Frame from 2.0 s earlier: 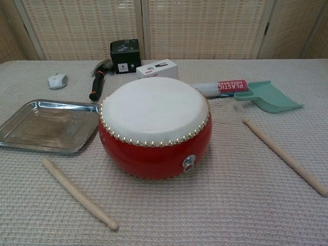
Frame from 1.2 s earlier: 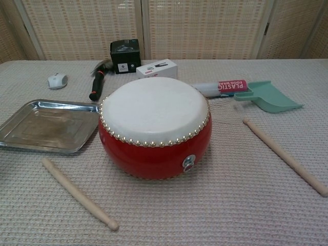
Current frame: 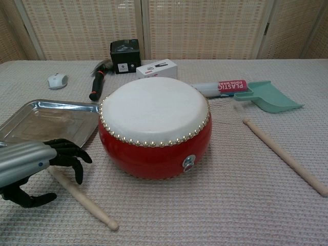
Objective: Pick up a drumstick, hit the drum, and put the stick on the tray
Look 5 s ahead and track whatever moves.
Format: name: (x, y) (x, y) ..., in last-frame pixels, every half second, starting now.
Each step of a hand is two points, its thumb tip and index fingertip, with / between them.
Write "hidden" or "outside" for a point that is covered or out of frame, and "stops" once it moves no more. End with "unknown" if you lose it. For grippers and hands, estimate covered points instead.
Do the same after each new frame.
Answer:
wooden drumstick: (79, 194) (79, 194) (73, 200) (71, 204) (54, 178) (24, 137) (10, 137) (11, 145) (10, 149) (8, 162) (9, 167)
left robot hand: (55, 196)/(79, 183) (67, 203)/(86, 194) (69, 200)/(77, 196) (68, 201)/(75, 195) (48, 179)/(57, 169) (12, 134)/(25, 124) (1, 128)/(12, 117) (2, 130)/(14, 121) (2, 128)/(13, 119) (0, 136)/(18, 118) (0, 141)/(22, 121)

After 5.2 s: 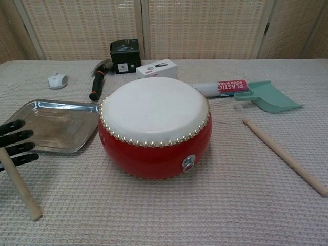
wooden drumstick: (9, 167) (11, 168) (11, 170) (9, 174) (7, 180) (6, 183) (5, 182) (10, 157) (18, 116) (56, 84) (93, 77)
left robot hand: (0, 143)/(24, 122) (2, 157)/(23, 129) (14, 175)/(15, 144) (30, 189)/(5, 166) (40, 205)/(5, 183) (48, 202)/(5, 194) (47, 196)/(5, 195) (48, 185)/(7, 184) (48, 143)/(10, 141) (60, 96)/(34, 91) (85, 84)/(70, 79)

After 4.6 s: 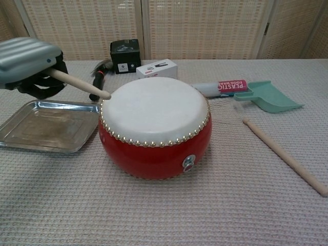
wooden drumstick: (66, 78) (100, 76) (97, 75) (98, 74) (97, 76) (99, 69) (103, 62) (102, 72) (101, 77) (99, 64) (97, 67)
left robot hand: (63, 86)/(40, 81) (90, 83)/(77, 78) (86, 80)/(73, 76) (86, 82)/(73, 76) (84, 82)/(72, 77) (87, 78)/(73, 72) (91, 74)/(77, 68) (90, 79)/(77, 74) (89, 83)/(76, 78) (90, 77)/(74, 71) (87, 78)/(72, 72)

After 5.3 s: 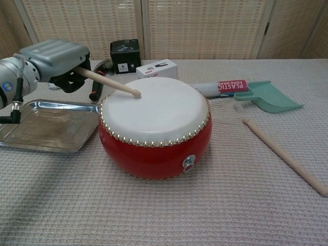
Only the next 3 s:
wooden drumstick: (96, 77) (72, 75) (60, 99) (65, 111) (70, 124) stops
left robot hand: (84, 82)/(70, 78) (63, 88)/(47, 82) (50, 108)/(41, 102) (55, 116)/(68, 104) (55, 126)/(75, 97) (41, 108)/(61, 70) outside

